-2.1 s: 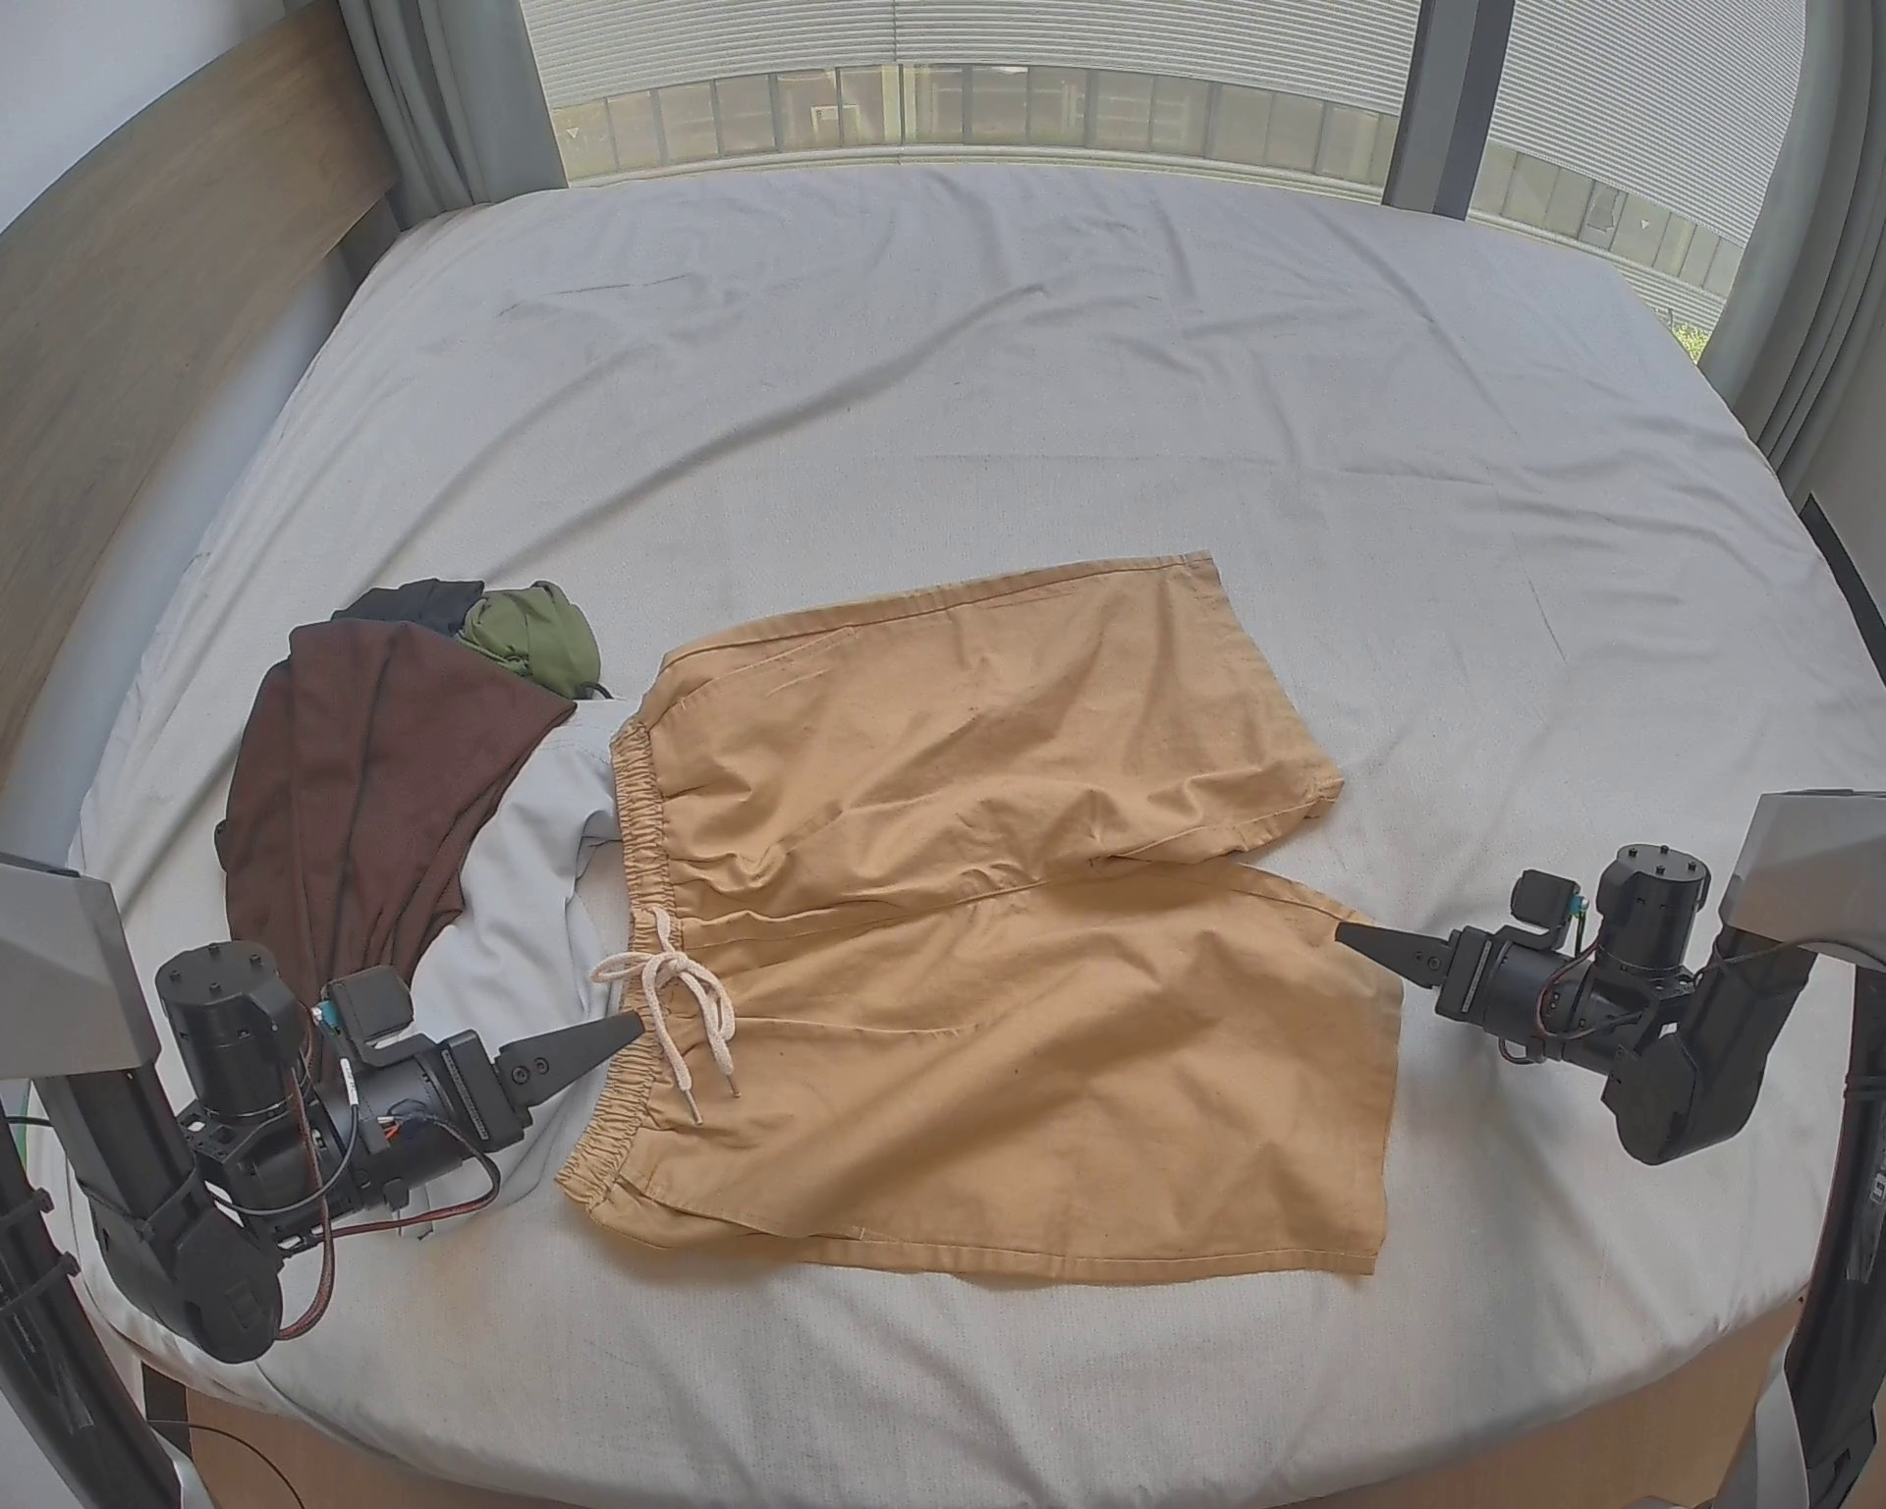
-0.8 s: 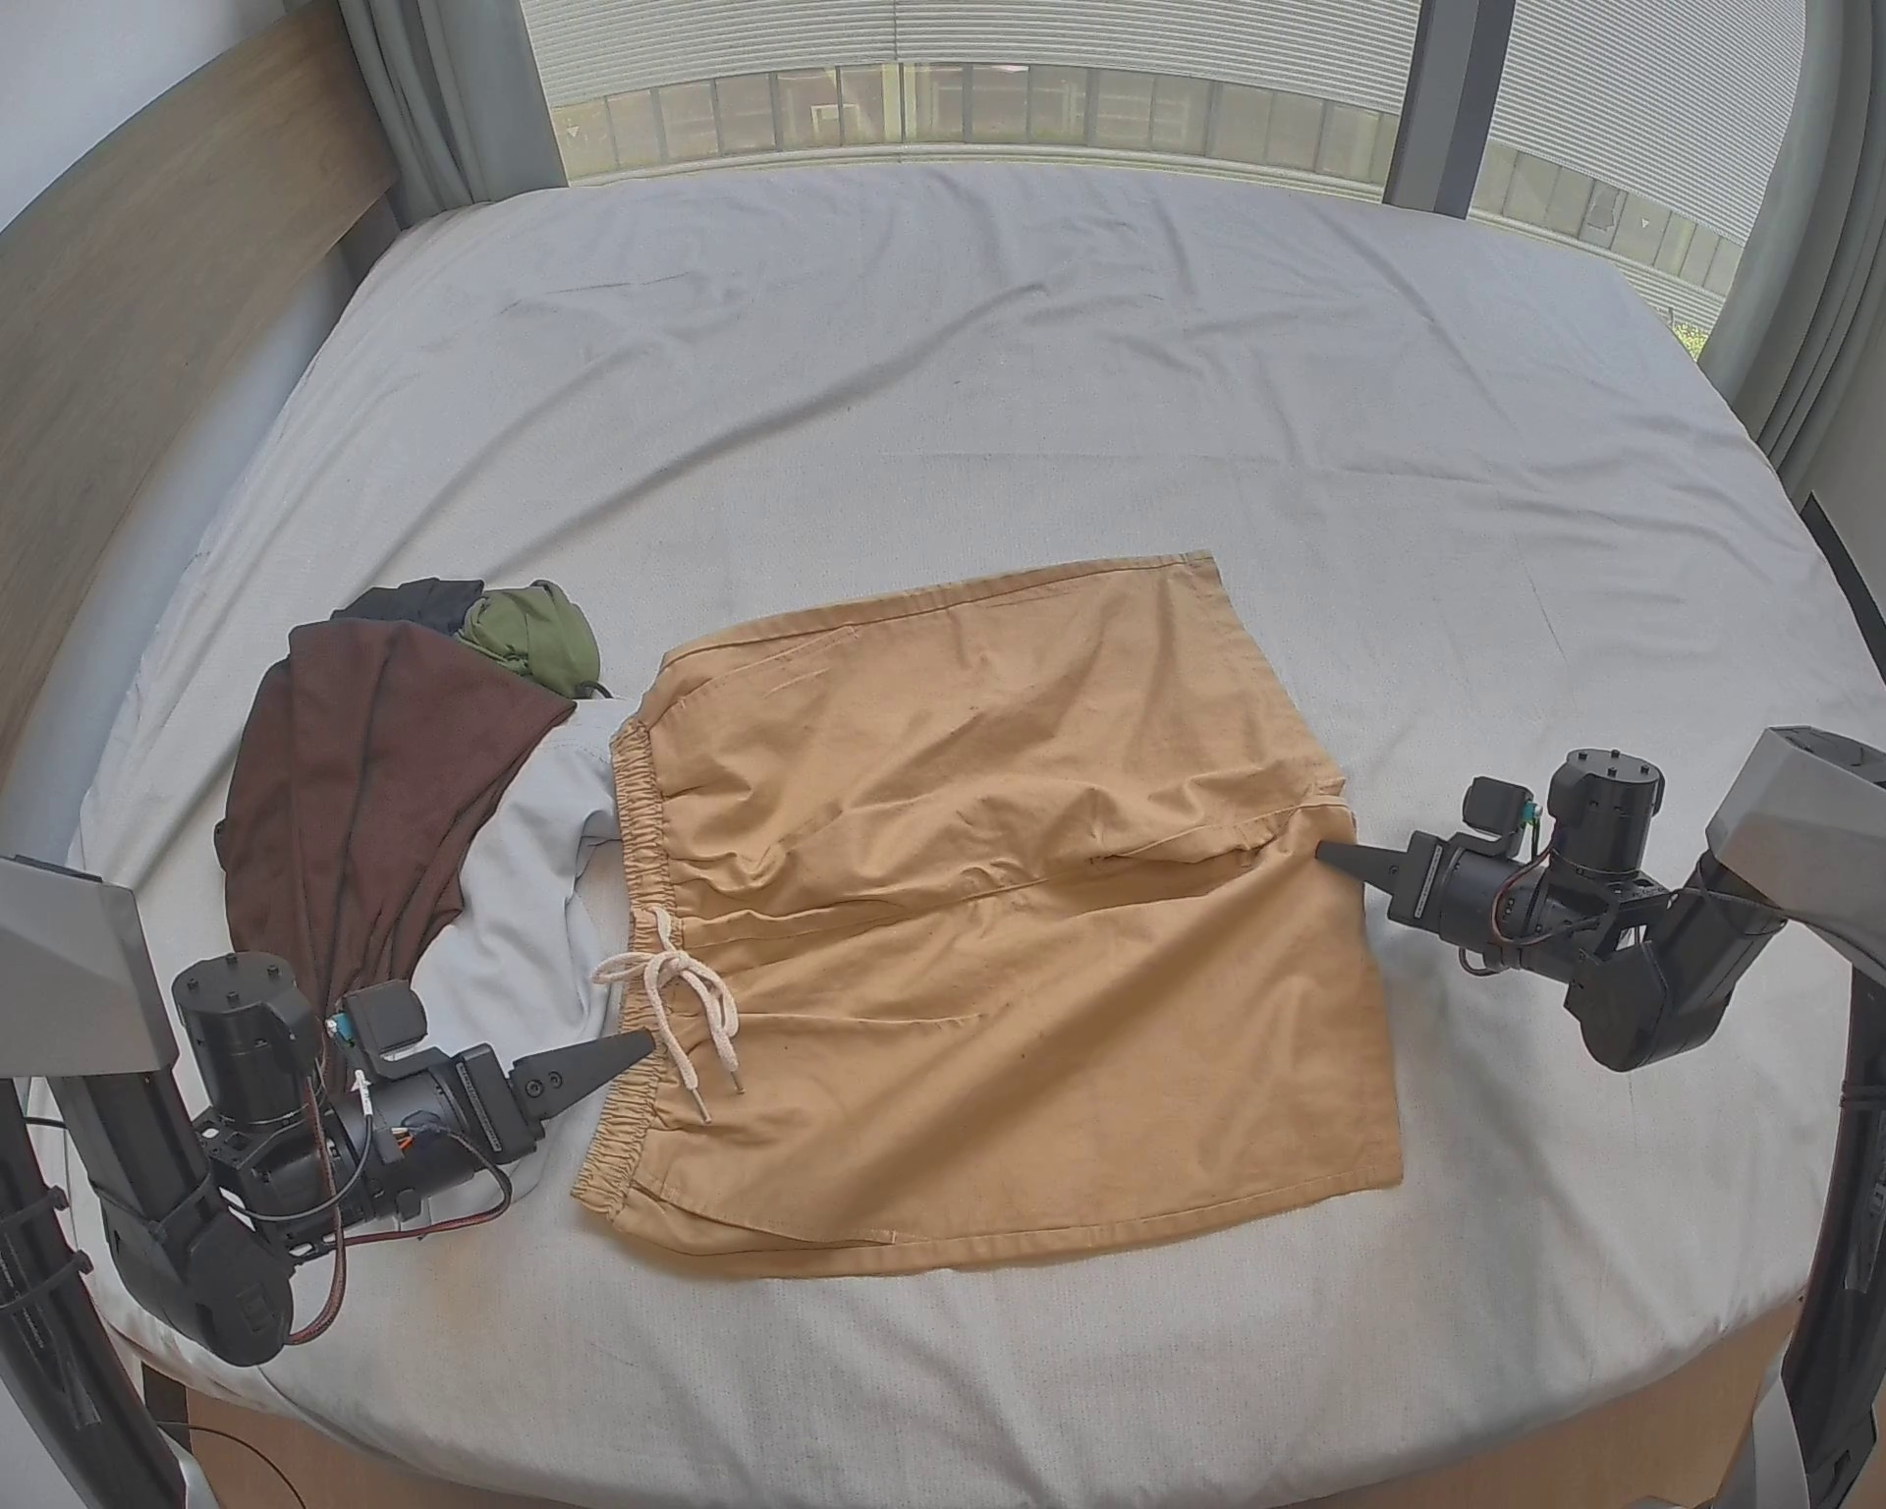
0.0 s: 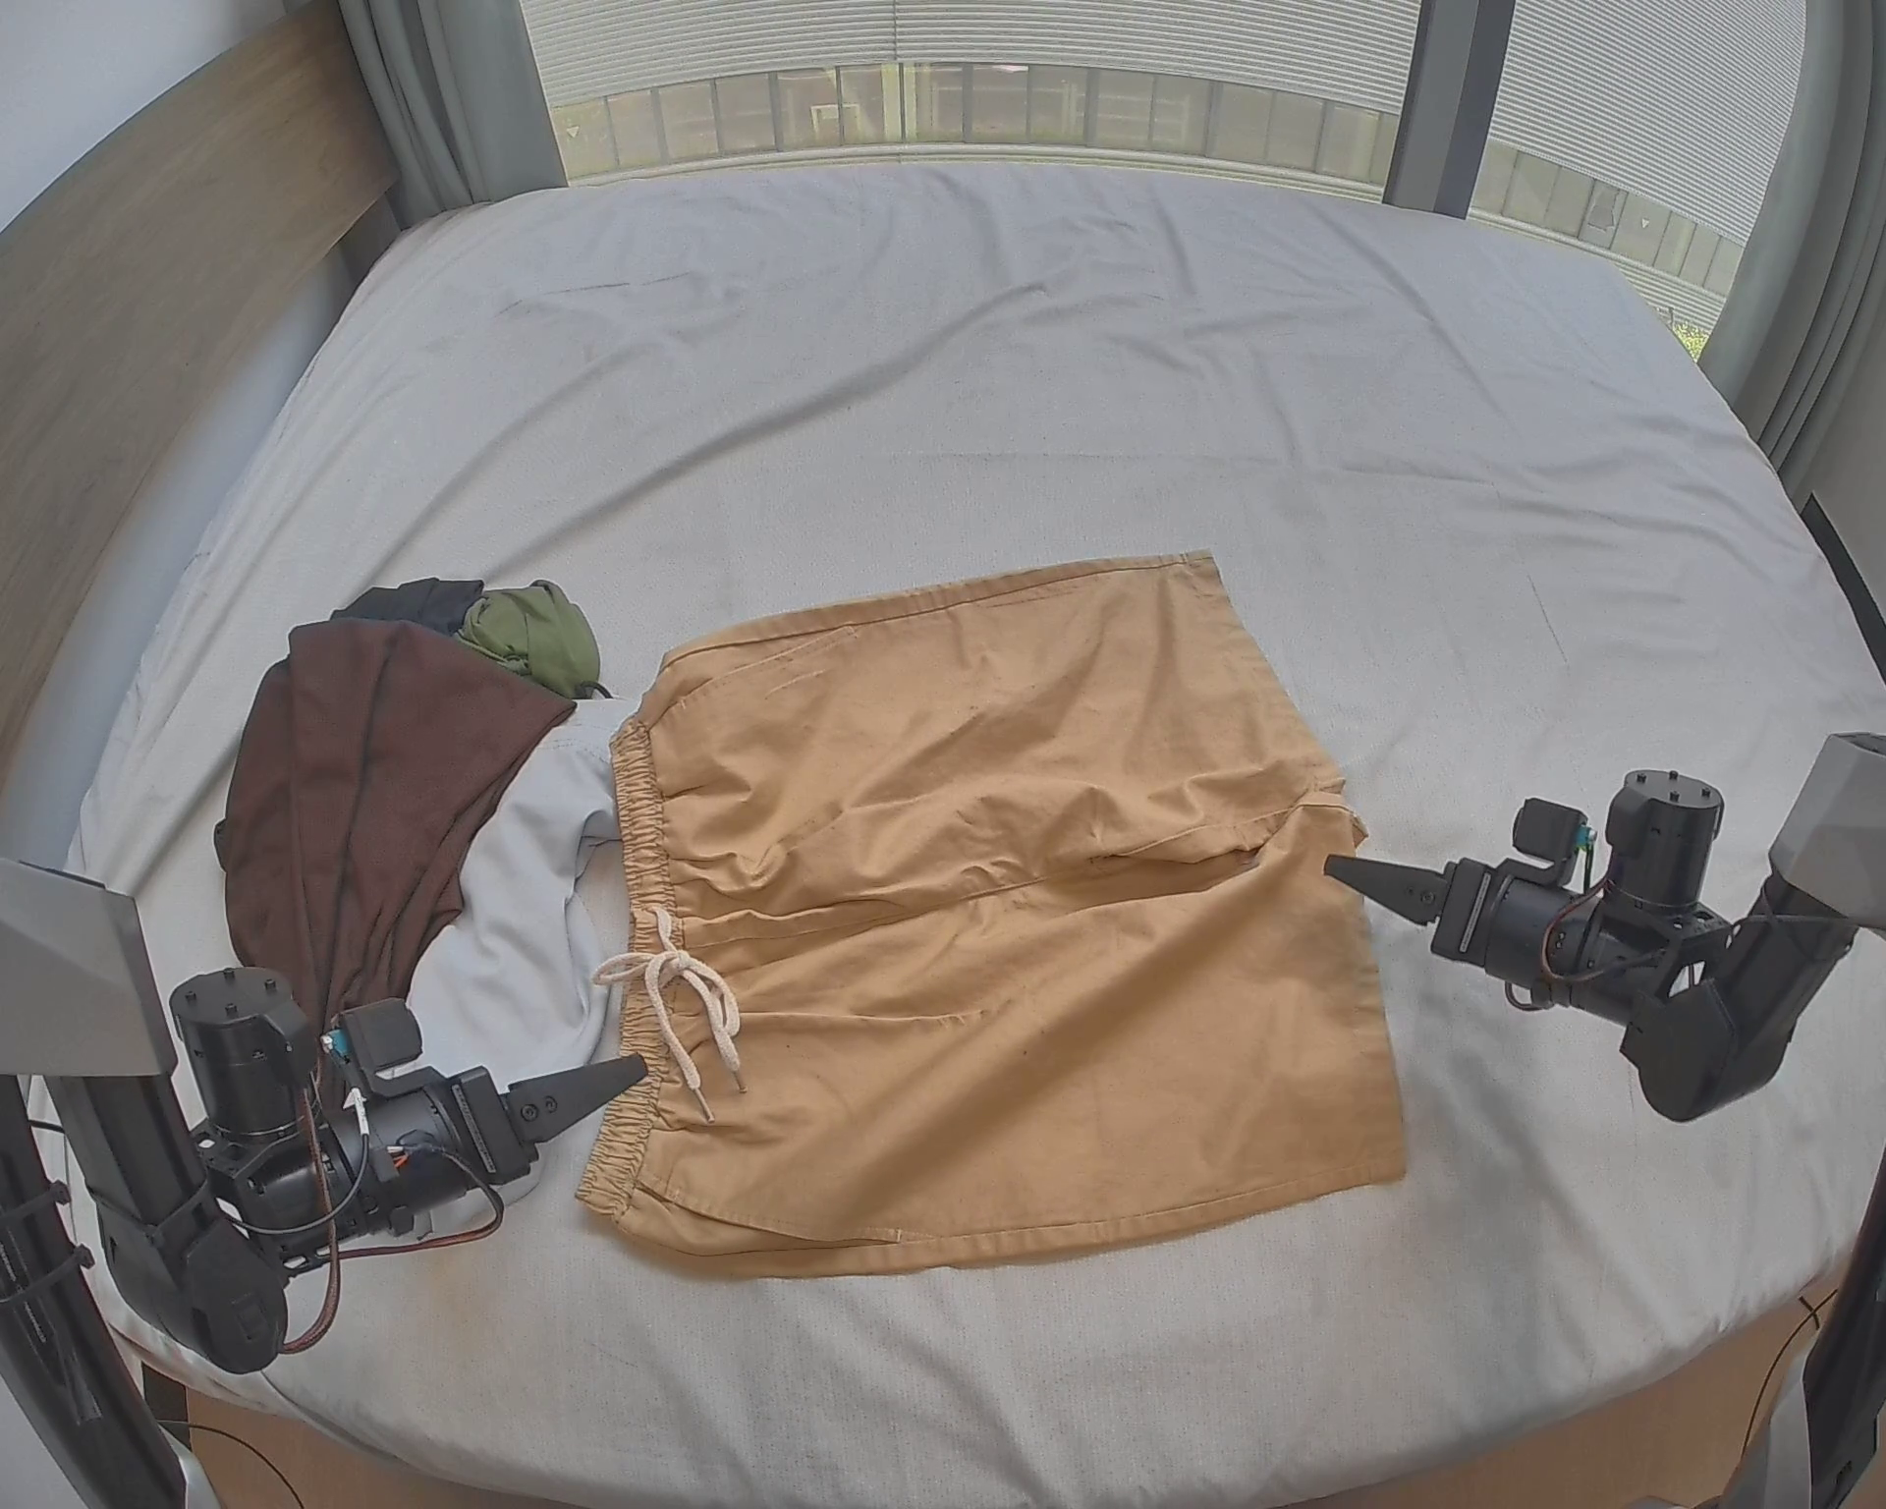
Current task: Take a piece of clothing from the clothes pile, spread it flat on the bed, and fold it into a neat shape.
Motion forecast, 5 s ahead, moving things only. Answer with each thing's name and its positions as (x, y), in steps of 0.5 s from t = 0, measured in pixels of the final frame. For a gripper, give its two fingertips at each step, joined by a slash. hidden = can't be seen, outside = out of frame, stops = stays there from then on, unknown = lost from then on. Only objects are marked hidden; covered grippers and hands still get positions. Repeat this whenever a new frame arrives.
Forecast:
tan drawstring shorts: (990, 925) (990, 925) (990, 925) (990, 925) (990, 925) (990, 925) (990, 925) (993, 951) (995, 976) (990, 978) (981, 934)
robot's left gripper: (565, 1087)/(639, 1066) (562, 1175)/(643, 1170) (587, 1189)/(668, 1181) (626, 1186)/(633, 1185) (627, 1190)/(634, 1189) (627, 1191)/(634, 1190) (627, 1190)/(634, 1190) (619, 1227)/(625, 1227) (606, 1299)/(612, 1301) (594, 1217)/(601, 1220) (596, 1142)/(602, 1144)
robot's right gripper: (1334, 855)/(1397, 874) (1301, 918)/(1366, 917) (1302, 930)/(1367, 928) (1314, 964)/(1381, 957) (1343, 1079)/(1416, 1064) (1326, 1167)/(1402, 1146) (1353, 1152)/(1364, 1149) (1361, 1183)/(1365, 1182) (1376, 1210)/(1381, 1209) (1383, 1207)/(1388, 1205) (1390, 1039)/(1394, 1038)

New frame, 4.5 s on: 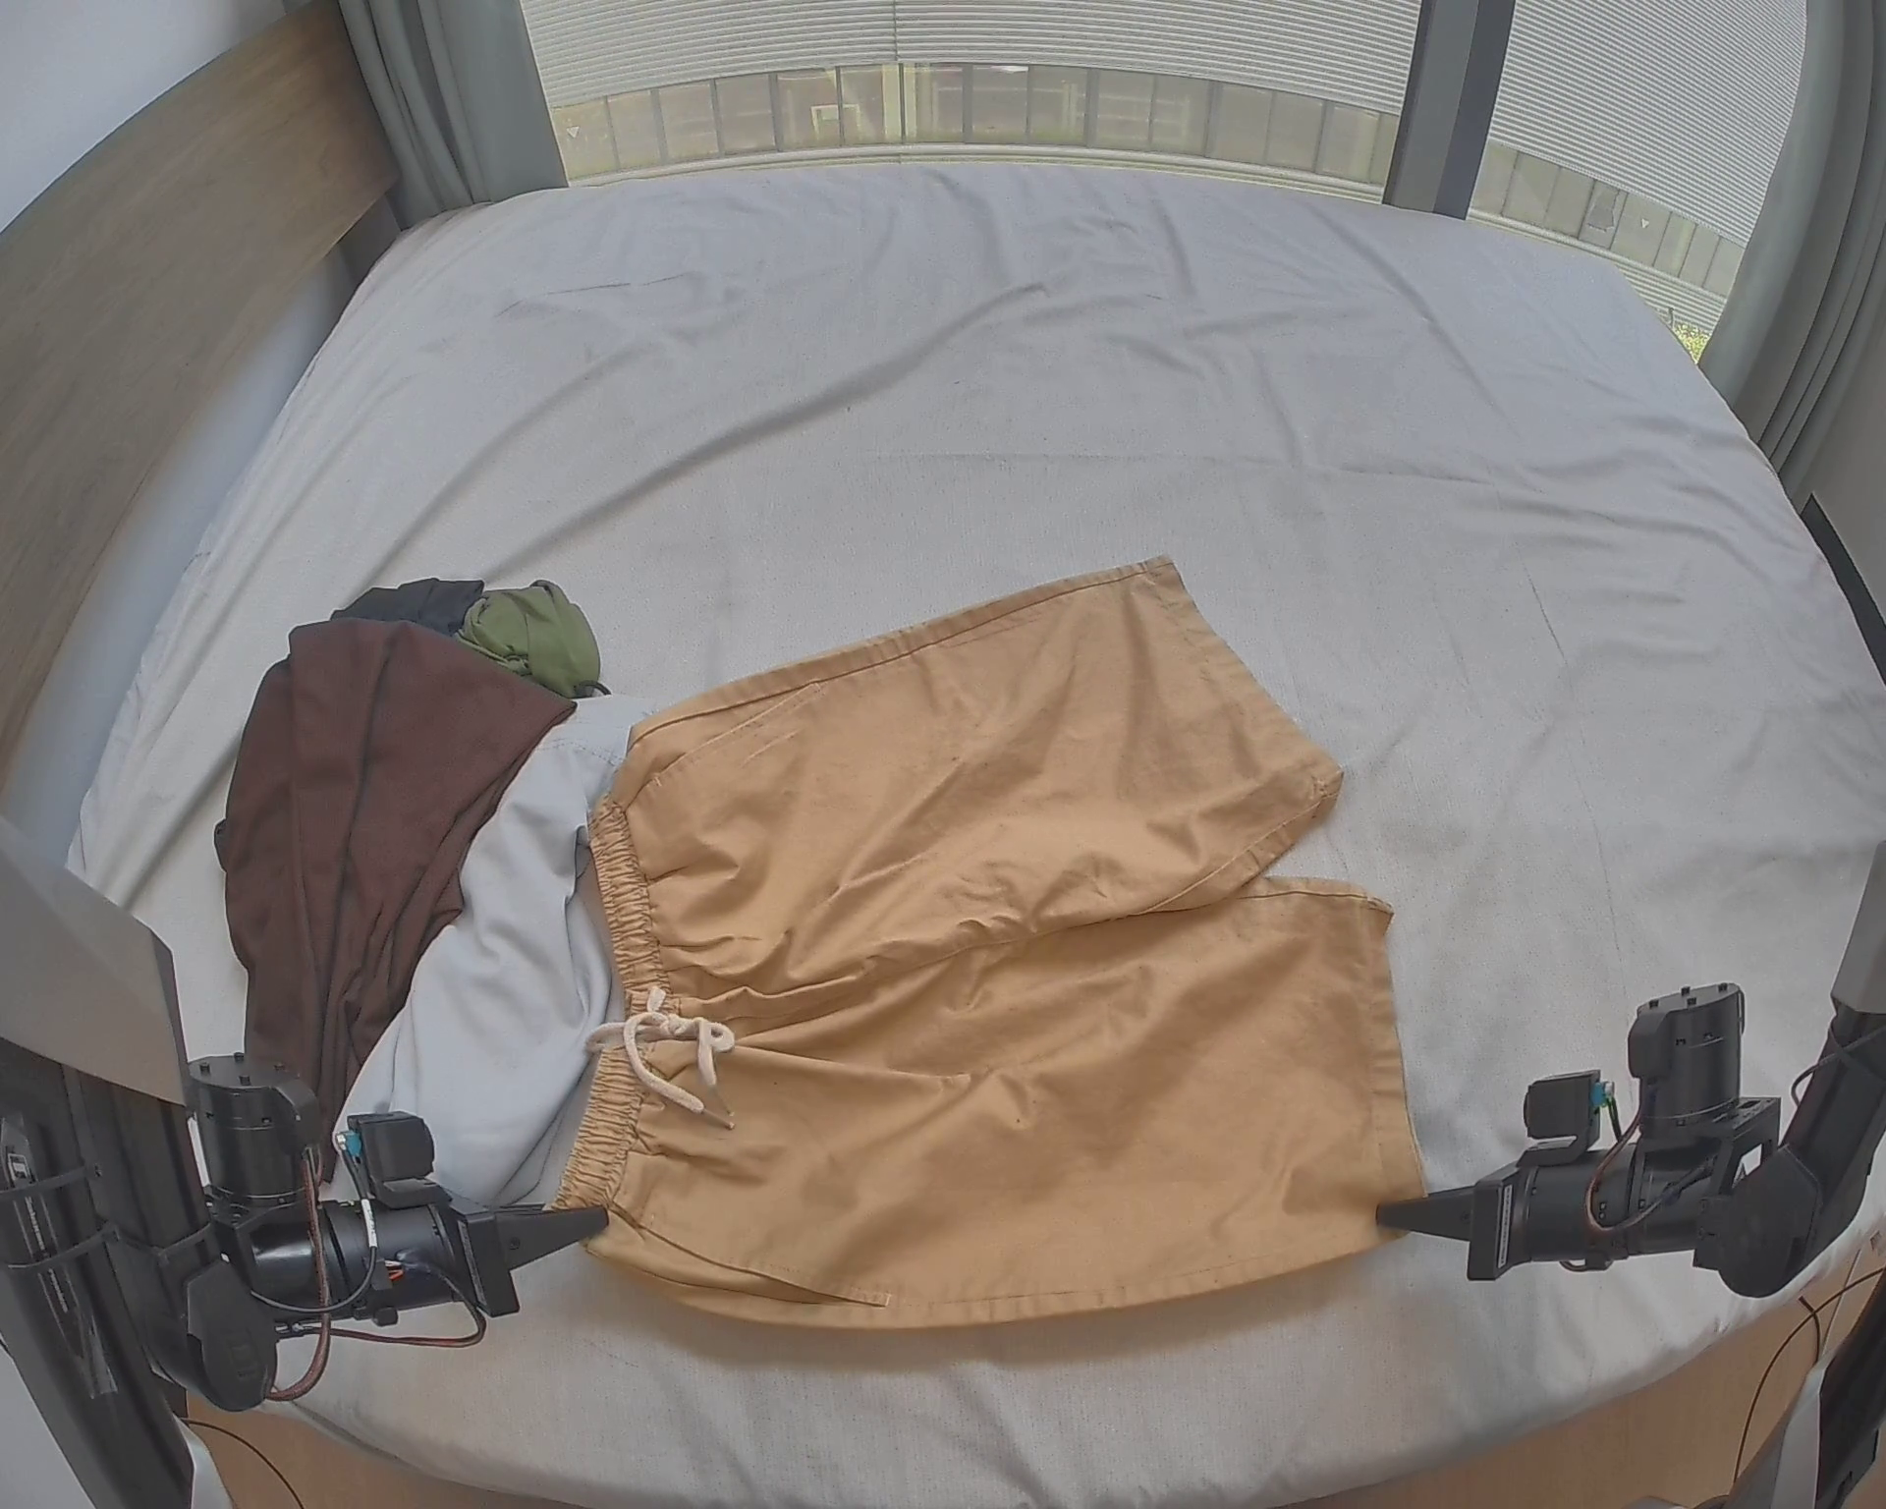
tan drawstring shorts: (990, 978) (981, 934) (972, 890) (981, 861) (990, 821) (988, 802) (976, 789) (967, 784) (960, 786) (955, 795) (949, 799)
robot's left gripper: (594, 1217)/(601, 1220) (596, 1142)/(602, 1144) (585, 1055)/(590, 1056) (584, 998)/(589, 996) (572, 936)/(577, 933) (566, 911)/(572, 908) (559, 881)/(565, 877) (553, 844)/(559, 839) (555, 831)/(561, 826) (525, 842)/(587, 778) (503, 789)/(557, 704)
robot's right gripper: (1383, 1207)/(1388, 1205) (1390, 1039)/(1394, 1038) (1385, 937)/(1390, 936) (1382, 829)/(1386, 829) (1364, 677)/(1368, 678) (1325, 590)/(1330, 592) (1291, 531)/(1295, 532) (1269, 497)/(1274, 499) (1230, 502)/(1236, 504) (1199, 462)/(1276, 494) (1201, 547)/(1299, 586)

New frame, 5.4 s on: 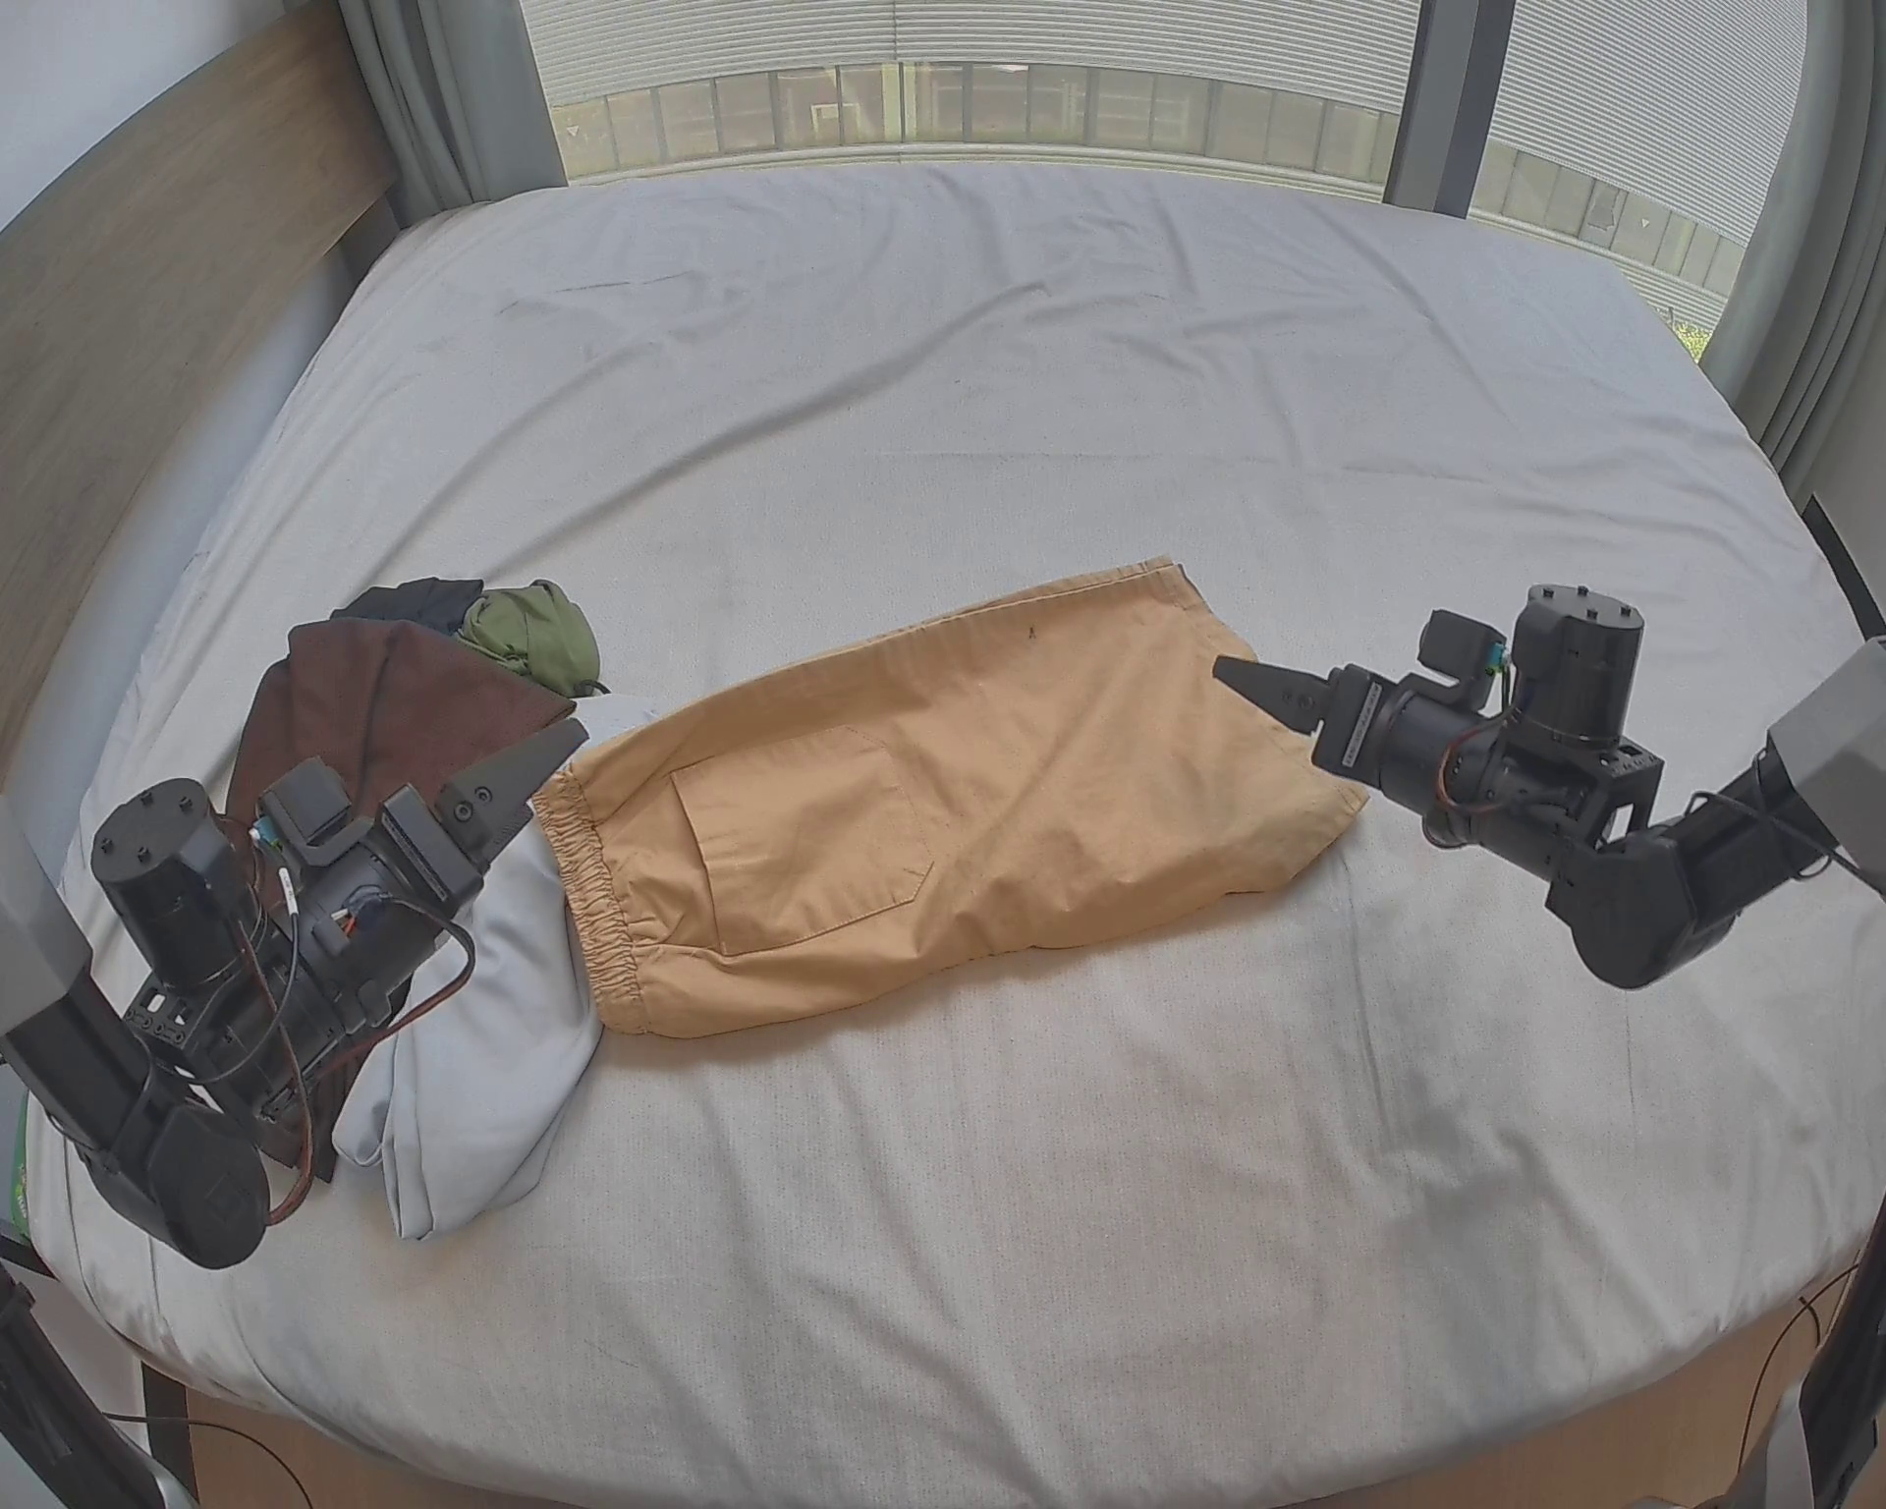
tan drawstring shorts: (949, 799) (949, 799) (949, 799) (949, 799) (951, 801) (968, 822) (1009, 874) (1049, 925) (1056, 937) stops
robot's left gripper: (523, 806)/(574, 731) (584, 880)/(658, 837) (585, 888)/(659, 844) (584, 889)/(658, 845) (584, 894)/(658, 850) (588, 903)/(663, 860) (586, 904)/(661, 860) (585, 921)/(662, 876) (600, 968)/(681, 930) (629, 1031)/(716, 1001) (651, 1085)/(742, 1060)
robot's right gripper: (1222, 657)/(1316, 691) (1246, 857)/(1328, 879) (1200, 851)/(1281, 876) (1125, 831)/(1205, 854) (1086, 807)/(1166, 834) (1116, 841)/(1124, 844) (1157, 883)/(1165, 885) (1231, 1006)/(1240, 1006) (1225, 1077)/(1256, 1073) (1108, 1267)/(1210, 1219) (1023, 1192)/(1118, 1123)

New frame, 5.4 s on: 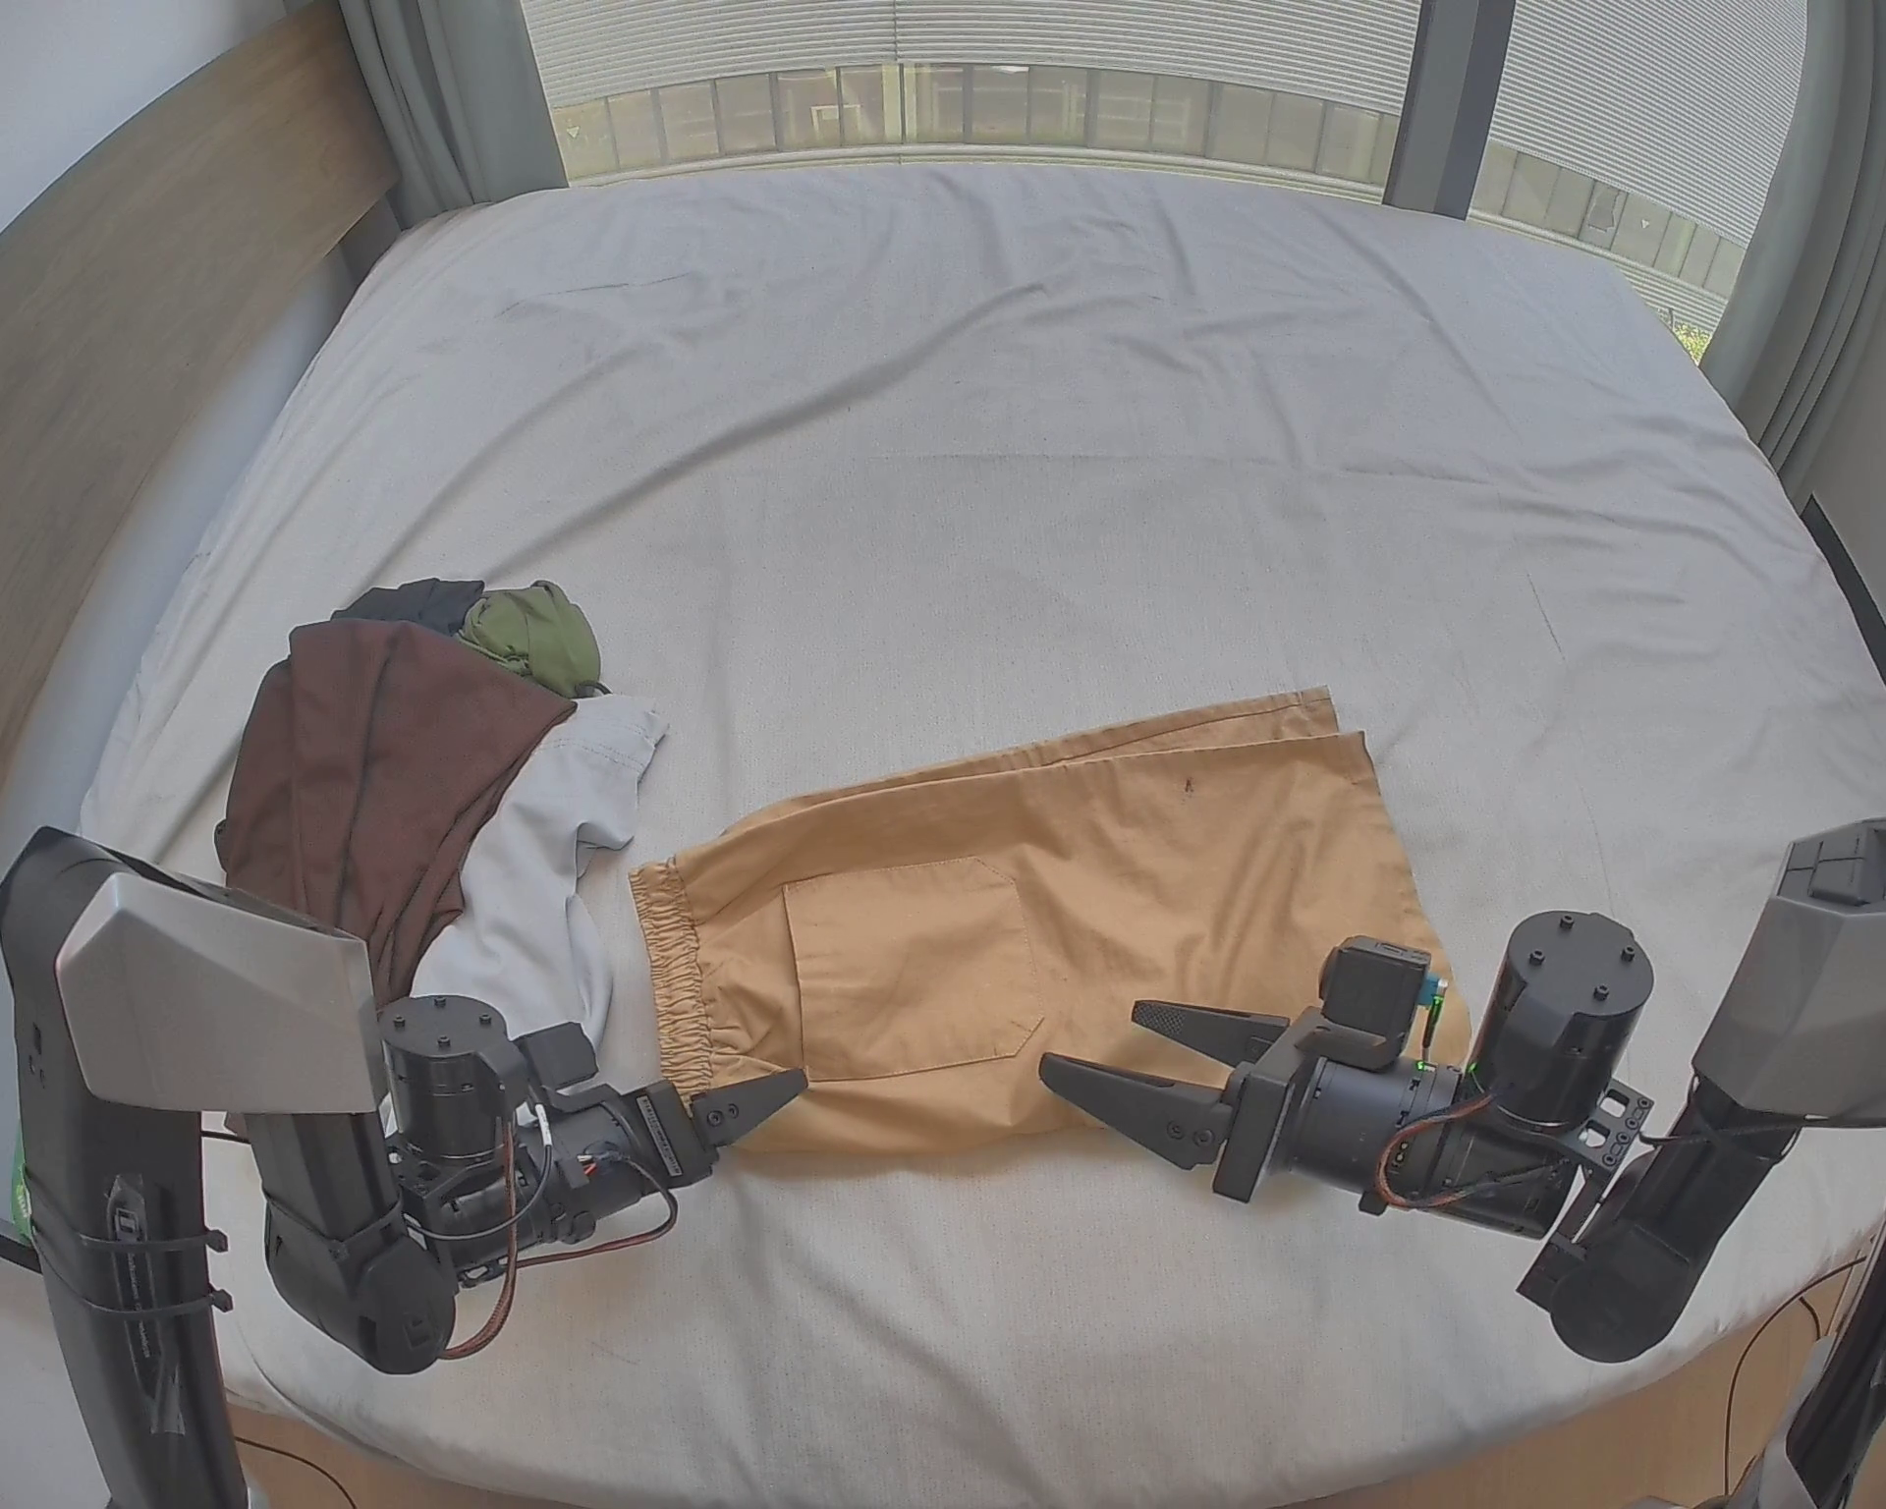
tan drawstring shorts: (1061, 946) (1061, 946) (1057, 944) (1023, 939) (919, 962) (913, 962) (964, 956) (1023, 953) (1058, 951) (1077, 950) (1096, 949)
robot's left gripper: (706, 1110)/(799, 1083) (715, 1034)/(801, 982) (717, 999)/(767, 961) (695, 942)/(705, 934) (559, 954)/(567, 944) (572, 938)/(580, 930) (715, 894)/(725, 887) (852, 869)/(863, 863) (928, 868)/(939, 862) (1004, 852)/(1016, 846) (1102, 876)/(1115, 871)
robot's right gripper: (1049, 1055)/(1141, 1003) (1063, 1046)/(1154, 997) (1076, 1038)/(1166, 993) (1082, 1052)/(1173, 1012) (1076, 1064)/(1168, 1024) (1075, 1064)/(1167, 1024) (1083, 1048)/(1175, 1010) (1120, 990)/(1208, 962) (1180, 898)/(1263, 885) (1245, 819)/(1322, 822) (1270, 793)/(1344, 802)

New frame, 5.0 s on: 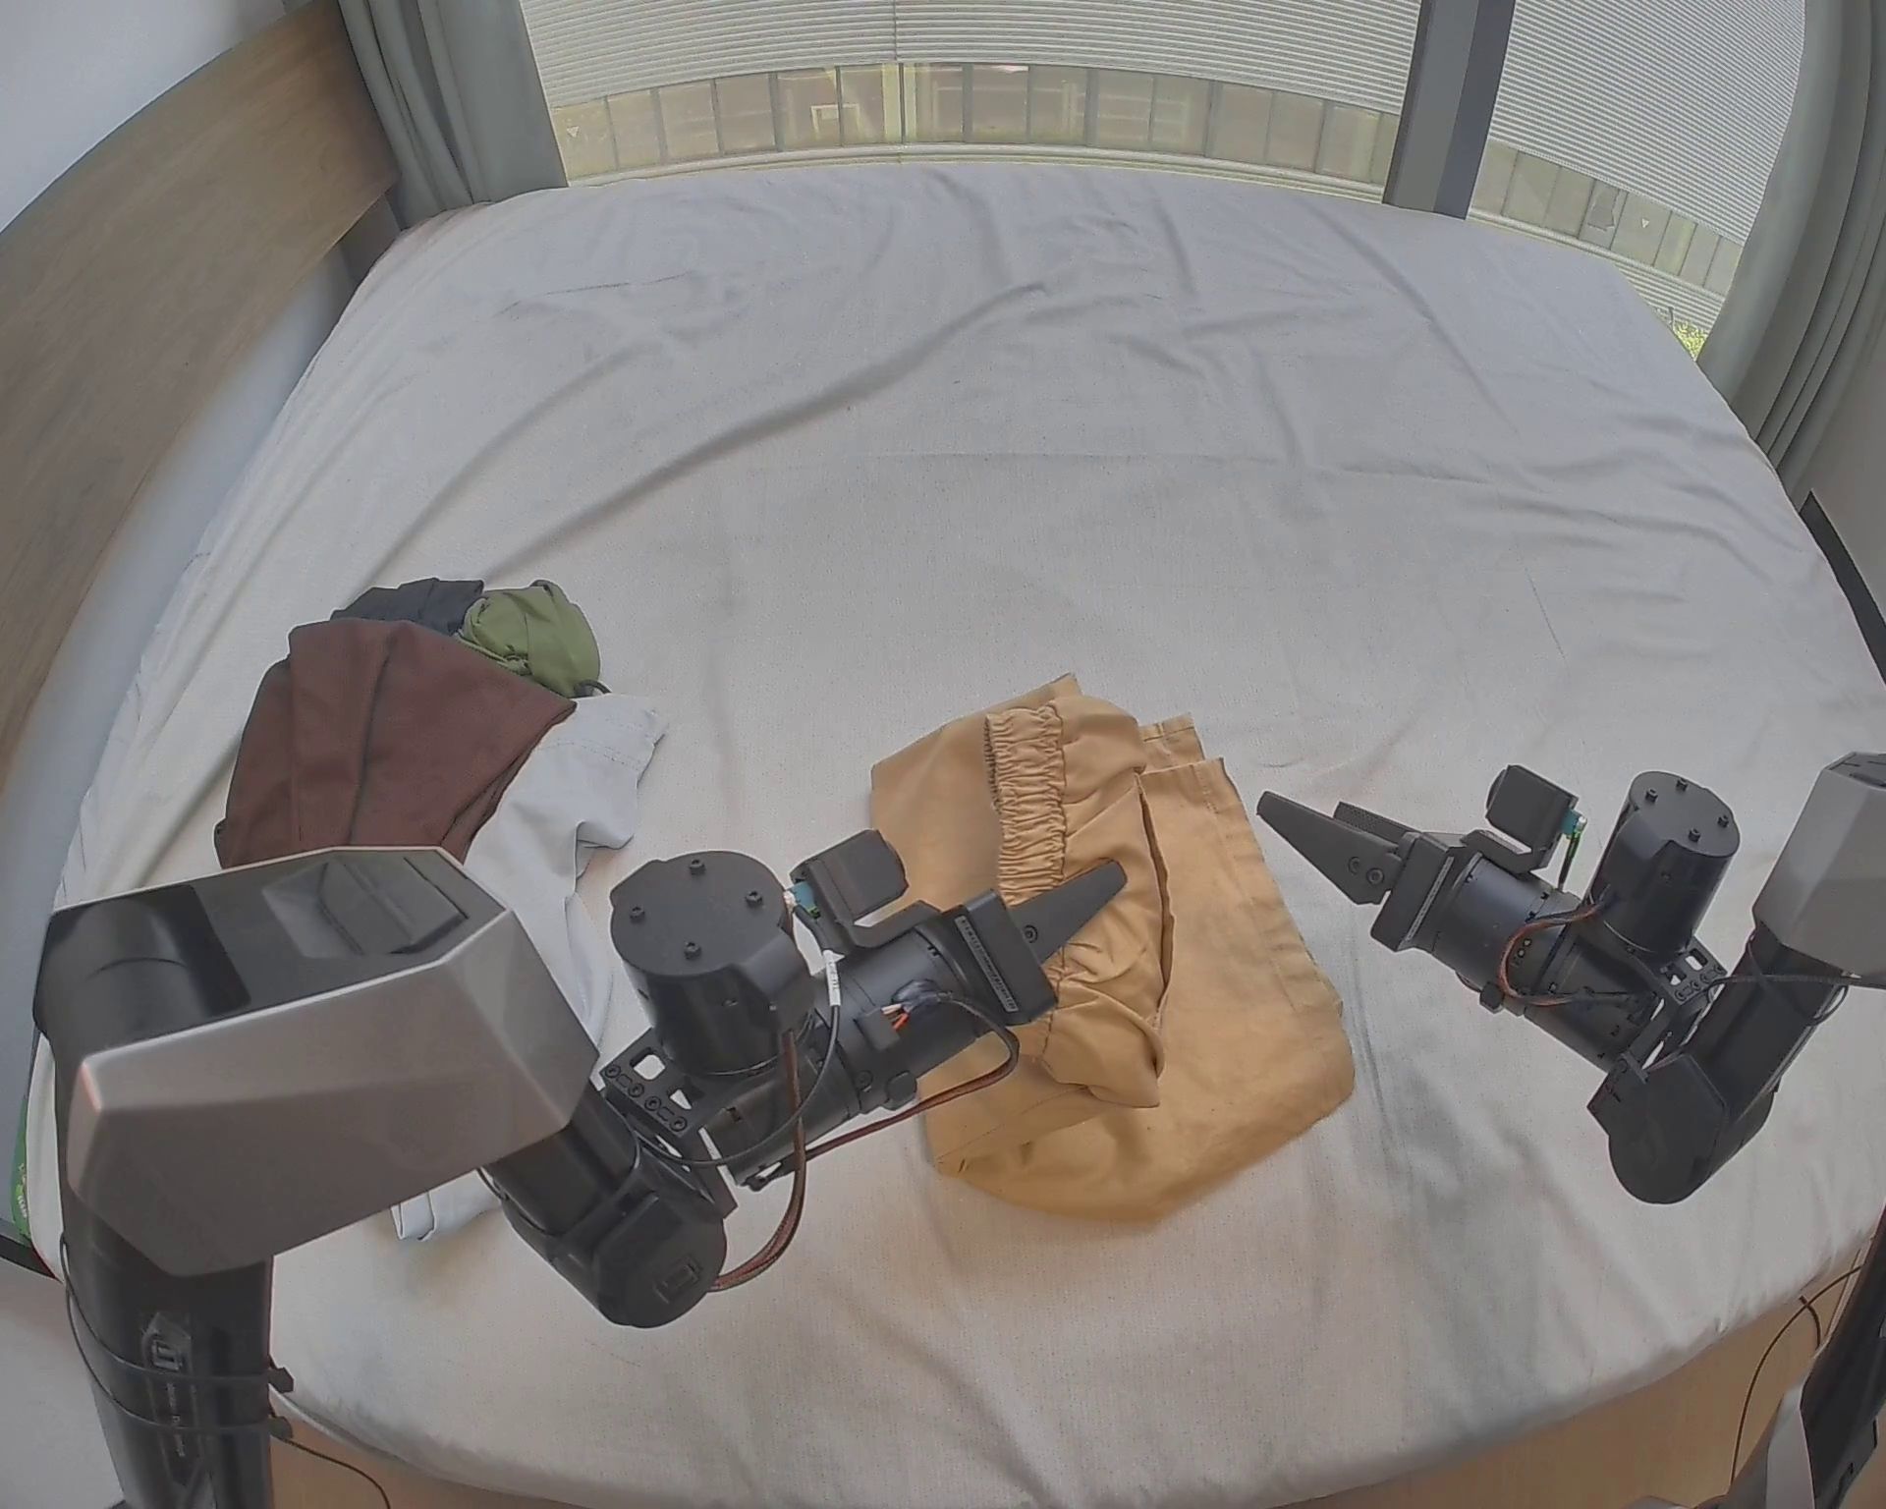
tan drawstring shorts: (1096, 949) (1098, 951) (1108, 963) (1114, 970) (1114, 970) (1114, 970) (1114, 970) (1114, 970) (1114, 968) (1107, 939) (1097, 901)
robot's left gripper: (1102, 876)/(1115, 871) (1125, 885)/(1138, 881) (1104, 910)/(1205, 873) (991, 934)/(1092, 893) (763, 923)/(865, 903) (701, 975)/(817, 992) (702, 1015)/(818, 1035) (714, 1026)/(831, 1048) (710, 1027)/(826, 1048) (707, 1039)/(824, 1060) (671, 1033)/(786, 1051)
robot's right gripper: (1270, 793)/(1344, 802) (1278, 789)/(1352, 799) (1278, 792)/(1352, 802) (1270, 815)/(1345, 822) (1227, 921)/(1309, 910) (1245, 1033)/(1337, 1000) (1288, 1059)/(1380, 1037) (1233, 1069)/(1325, 1043) (1193, 1083)/(1258, 1063) (1213, 1028)/(1223, 1024) (1200, 891)/(1211, 888)

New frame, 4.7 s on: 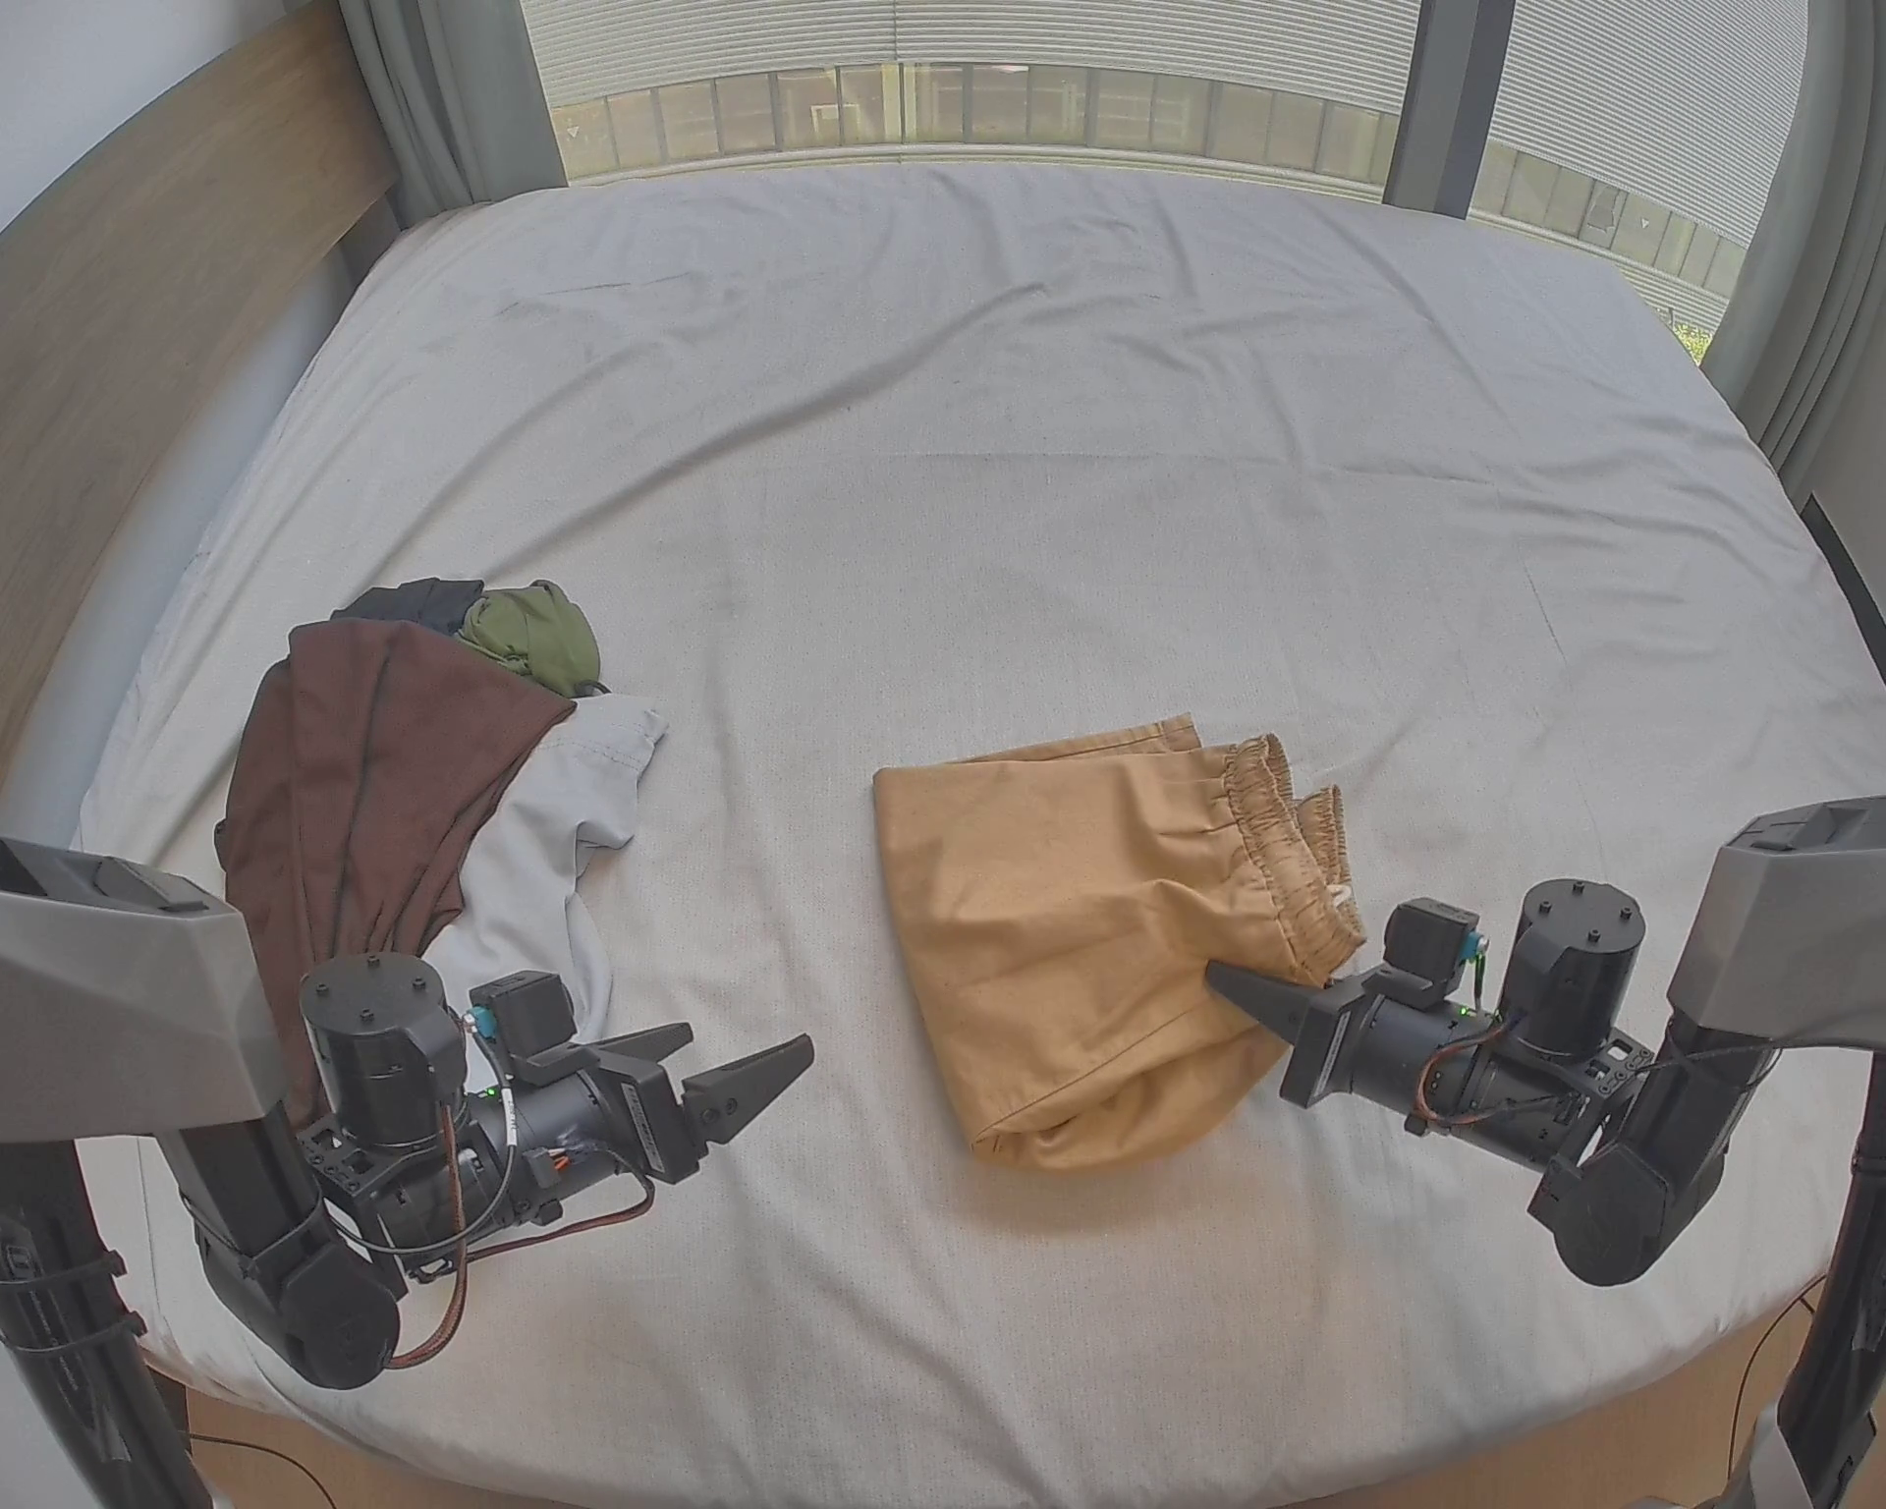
tan drawstring shorts: (1102, 922) (1093, 887) (1090, 753) (1087, 619) (1081, 533) (1063, 473) (1050, 501) (1052, 601) (1055, 659) (1058, 716) (1063, 719)
robot's left gripper: (690, 1029)/(806, 1048) (650, 1021)/(763, 1035) (614, 983)/(724, 993) (605, 978)/(716, 987) (606, 979)/(717, 988) (606, 984)/(717, 993) (607, 993)/(718, 1002) (610, 1001)/(720, 1011) (615, 1006)/(727, 1017) stops
robot's right gripper: (1216, 962)/(1226, 959) (1191, 830)/(1202, 828) (1168, 635)/(1179, 636) (1146, 507)/(1158, 510) (1122, 422)/(1133, 425) (1098, 335)/(1110, 340) (1076, 411)/(1087, 416) (1085, 505)/(1097, 509) (1112, 688)/(1123, 691) (1142, 748)/(1165, 753) (1161, 754)/(1271, 781)

